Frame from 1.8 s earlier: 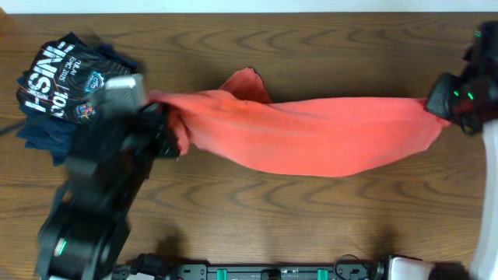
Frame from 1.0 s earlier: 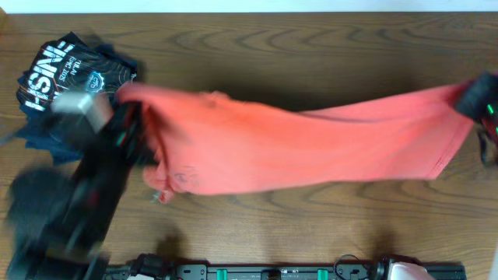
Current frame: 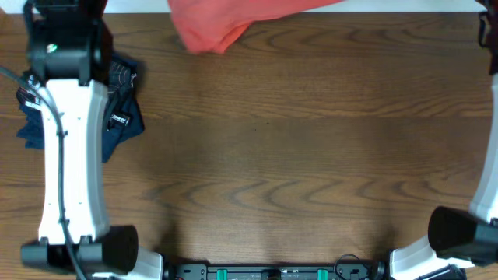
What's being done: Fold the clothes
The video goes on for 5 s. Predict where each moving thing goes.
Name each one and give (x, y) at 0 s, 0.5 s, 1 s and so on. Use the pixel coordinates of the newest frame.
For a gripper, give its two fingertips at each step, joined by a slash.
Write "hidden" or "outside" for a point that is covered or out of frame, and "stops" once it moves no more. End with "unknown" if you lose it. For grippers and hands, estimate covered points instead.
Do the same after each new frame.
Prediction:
red soccer T-shirt: (272, 0) (297, 62) (307, 99) (303, 115) (299, 116) (298, 106) (297, 102) stops
robot's left gripper: outside (193, 91)/(194, 91) (201, 177)/(202, 177) (196, 197)/(197, 197) (190, 176)/(191, 176) (200, 141)/(201, 141) (202, 120)/(203, 120) (205, 118)/(206, 118) (206, 110)/(207, 110) stops
robot's right gripper: outside (444, 92)/(444, 92) (434, 169)/(434, 169) (423, 190)/(423, 190) (427, 182)/(427, 182) (426, 156)/(426, 156) (428, 144)/(428, 144) (431, 130)/(432, 131) (433, 108)/(441, 114) (428, 128)/(436, 134) (421, 137)/(432, 147)

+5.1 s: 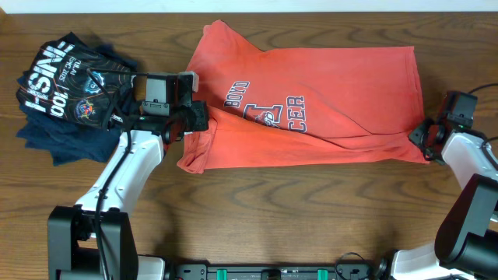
robot's right gripper: (420, 137)/(431, 146) (419, 136)/(428, 145) (419, 138)/(425, 146) (421, 135)/(427, 142) (419, 137)/(424, 144) (422, 140)/(422, 140) (431, 138)/(431, 138) (430, 141)/(430, 141) (430, 142)/(430, 142) (426, 144)/(430, 149) (428, 139)/(432, 145)

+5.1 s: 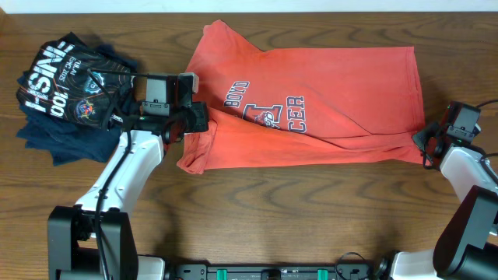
robot's left gripper: (206, 112)/(207, 112) (206, 112)/(207, 112) (206, 109)/(207, 109) (200, 103)/(201, 103) (199, 101)/(200, 101) (189, 131)/(207, 129) (189, 158)/(198, 156) (187, 170)/(201, 168) (190, 165)/(205, 164) stops
robot's right gripper: (427, 139)/(432, 145) (428, 142)/(428, 142) (427, 136)/(427, 136) (436, 115)/(436, 115) (432, 111)/(435, 115) (410, 129)/(410, 129) (407, 137)/(407, 137) (407, 138)/(407, 138) (407, 138)/(407, 138) (405, 142)/(405, 142) (402, 150)/(402, 150)

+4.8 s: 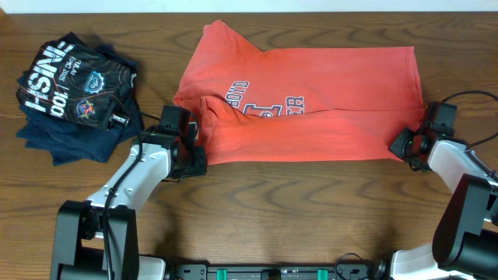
robot's left gripper: (192, 168)/(206, 167) (194, 167)/(204, 166) (185, 165)/(186, 165) (165, 144)/(166, 144) (169, 161)/(189, 160) (180, 160)/(192, 159) (178, 154)/(179, 154) (165, 156)/(165, 156) (172, 164)/(189, 162) (178, 161)/(179, 161) (164, 174)/(164, 174)

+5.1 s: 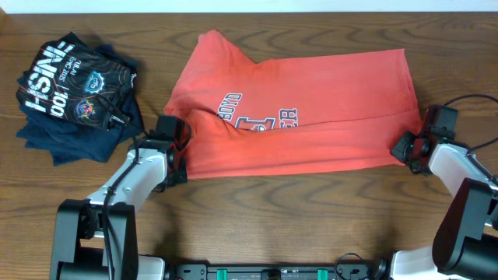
robot's left gripper: (164, 179)/(165, 179) (146, 146)/(171, 139) (167, 115)/(188, 108) (172, 119)/(187, 104) (186, 113)/(188, 110) (201, 76)/(201, 75) (228, 119)/(228, 119) (222, 158)/(229, 155) (204, 106)/(214, 102) (211, 122)/(223, 117) (221, 119)/(229, 115)

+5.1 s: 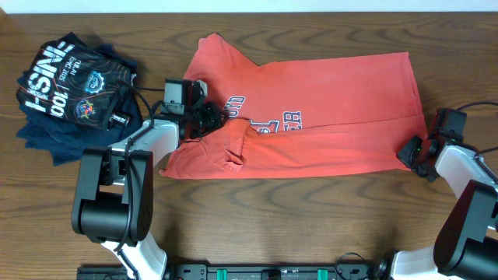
robot's left gripper: (223, 118)/(228, 116) (229, 117)/(229, 117) (271, 145)/(271, 145) (262, 135)/(267, 134) (237, 164)/(239, 164) (215, 152)/(218, 152) (199, 133)/(202, 132) (198, 138)/(201, 138) (220, 124)/(227, 124) (246, 119)/(252, 118) (286, 119)/(291, 120)
robot's right gripper: (411, 162)/(411, 162) (411, 162)/(411, 162) (411, 162)/(411, 162) (411, 162)/(411, 162) (411, 162)/(411, 162) (411, 162)/(411, 162) (411, 162)/(411, 162) (413, 166)/(415, 168) stops

